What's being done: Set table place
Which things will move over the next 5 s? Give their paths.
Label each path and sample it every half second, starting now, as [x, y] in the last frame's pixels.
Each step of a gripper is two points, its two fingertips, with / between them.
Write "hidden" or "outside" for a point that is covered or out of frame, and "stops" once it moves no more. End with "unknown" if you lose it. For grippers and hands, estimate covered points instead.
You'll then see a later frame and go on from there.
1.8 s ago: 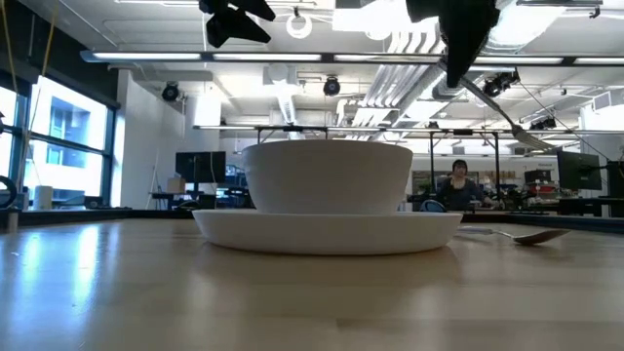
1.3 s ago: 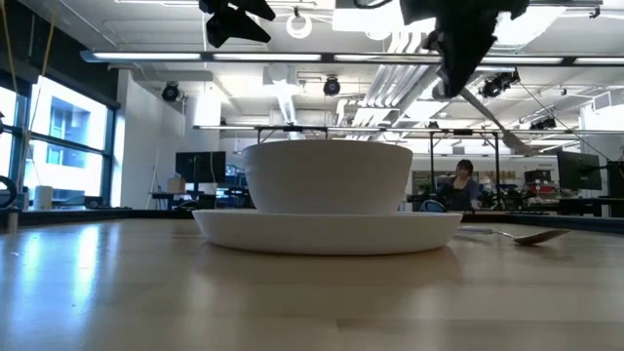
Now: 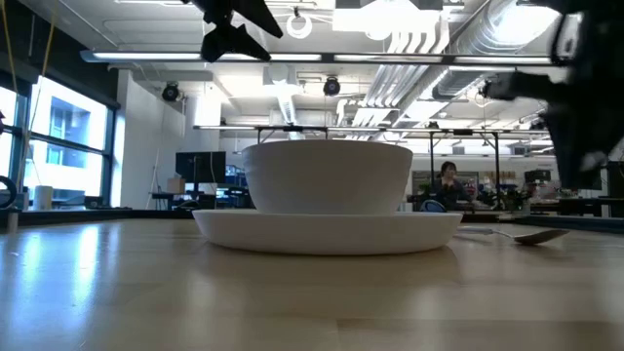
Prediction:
metal fork: [588, 164] [578, 206] [574, 231] [577, 231] [581, 231] [583, 233] [584, 238] stops
robot's left gripper: [270, 57]/[281, 36] [275, 67]/[286, 47] [275, 66]/[286, 45] [275, 66]/[286, 45] [275, 66]/[286, 45] [275, 66]/[286, 45] [275, 66]/[286, 45] [276, 65]/[287, 45] [275, 66]/[286, 46] [274, 67]/[284, 48] [271, 69]/[281, 51]
robot's right gripper: [572, 184]/[571, 184] [607, 223]/[606, 222] [612, 252]/[611, 251] [622, 254]/[621, 254] outside outside [622, 199]/[590, 192] [514, 171]/[500, 169] [472, 190]/[472, 192] [470, 227]/[475, 228] [470, 235]/[471, 236]

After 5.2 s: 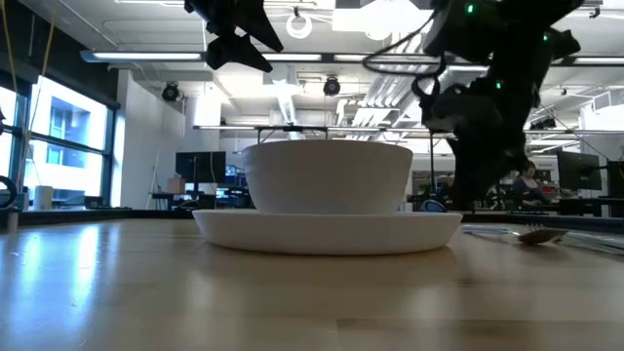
metal fork: [584, 238] [584, 238] [587, 238] [599, 237] stops
metal spoon: [515, 234] [515, 234] [516, 234] [472, 164] [375, 61] [355, 64] [346, 66] [323, 91] [332, 64] [301, 84] [283, 102]
robot's left gripper: [271, 69]/[281, 51] [273, 68]/[281, 50] [273, 68]/[280, 49] [269, 70]/[280, 49] [328, 54]/[336, 26] [327, 64]/[341, 32] [331, 53]/[333, 50] [320, 76]/[322, 73] [324, 55]/[325, 52] [288, 63]/[290, 60] [281, 92]/[284, 89]
robot's right gripper: [455, 209]/[456, 210] [497, 211]/[511, 214] [498, 244]/[513, 244] [449, 170]/[450, 170] [372, 65]/[372, 66] [351, 71]/[351, 71] [346, 66]/[346, 66] [349, 64]/[352, 68] [398, 62]/[405, 67] [412, 66]/[418, 69] [412, 66]/[418, 69]

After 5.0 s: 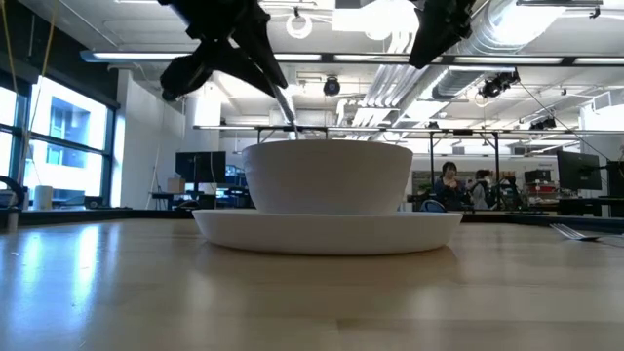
metal spoon: [283, 102] [292, 113] [295, 115] [288, 104] [282, 93] [279, 110] [276, 134] [273, 137] [270, 141] stops
robot's left gripper: [281, 92]/[284, 89] [291, 113]/[294, 110] [297, 107]/[300, 105] [276, 26]/[278, 23] [256, 67]/[257, 63] [260, 82]/[262, 79] [266, 109]/[268, 106] [281, 108]/[283, 105] [277, 124]/[279, 121] [269, 138]/[283, 119] [268, 123]/[284, 106]

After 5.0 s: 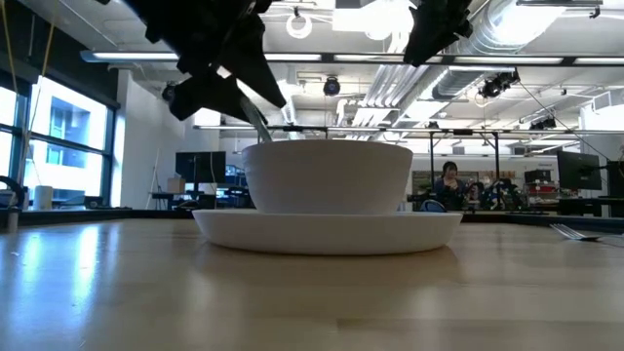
metal spoon: [268, 143] [283, 162] [286, 166] stops
robot's left gripper: [268, 123]/[284, 106] [260, 129]/[276, 115] [230, 68]/[245, 59] [214, 33]/[226, 27] stops
robot's right gripper: [406, 63]/[414, 66] [406, 63]/[414, 66] [391, 92]/[397, 101] [364, 151]/[369, 162] [355, 160]/[361, 169] [354, 173]/[357, 178] [349, 177]/[350, 178] [346, 176]/[346, 177] [345, 174]/[346, 176] [342, 142]/[348, 147] [465, 112]/[465, 112]

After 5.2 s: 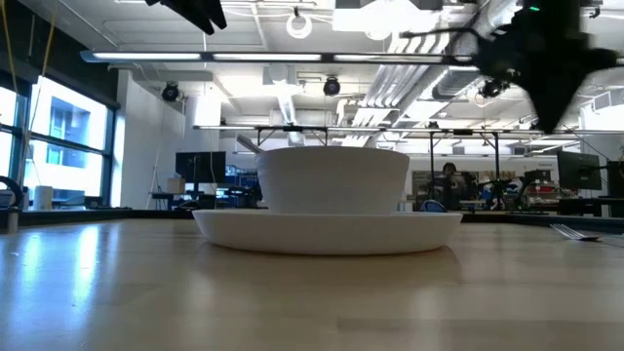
metal fork: [599, 237] [599, 237] [599, 237] [599, 237] [599, 237] [595, 235] [546, 207] [512, 230] [506, 238] [511, 237] [513, 237]
robot's right gripper: [542, 134]/[542, 134] [605, 200]/[605, 200] [609, 189]/[618, 190] [616, 219]/outside outside outside [522, 192]/[523, 192] [498, 246]/[498, 246] [497, 244]/[498, 244] [488, 225]/[501, 226] [483, 117]/[493, 118]

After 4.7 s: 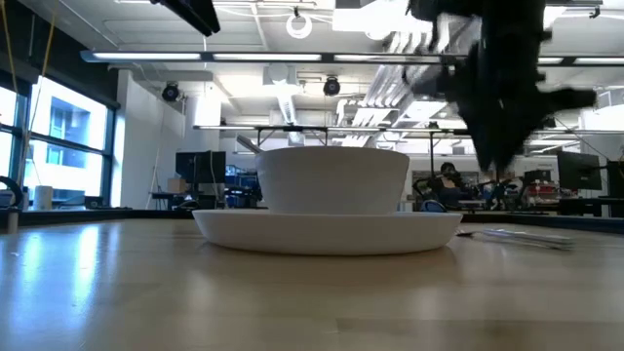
robot's left gripper: [211, 35]/[218, 32] [203, 33]/[212, 30] [204, 34]/[213, 31] [204, 33]/[213, 31] [204, 33]/[213, 31] [204, 33]/[213, 31] [205, 33]/[212, 31] [205, 33]/[212, 31] [205, 33]/[212, 31] [203, 34]/[209, 32] [169, 35]/[172, 23]
robot's right gripper: [488, 178]/[501, 179] [496, 157]/[498, 157] [501, 194]/[519, 199] [487, 226]/[508, 230] [492, 242]/[504, 244] [477, 220]/[477, 220] [491, 239]/[491, 239] [490, 242]/[490, 242] [482, 241]/[491, 242] [462, 213]/[474, 216] [457, 91]/[464, 94]

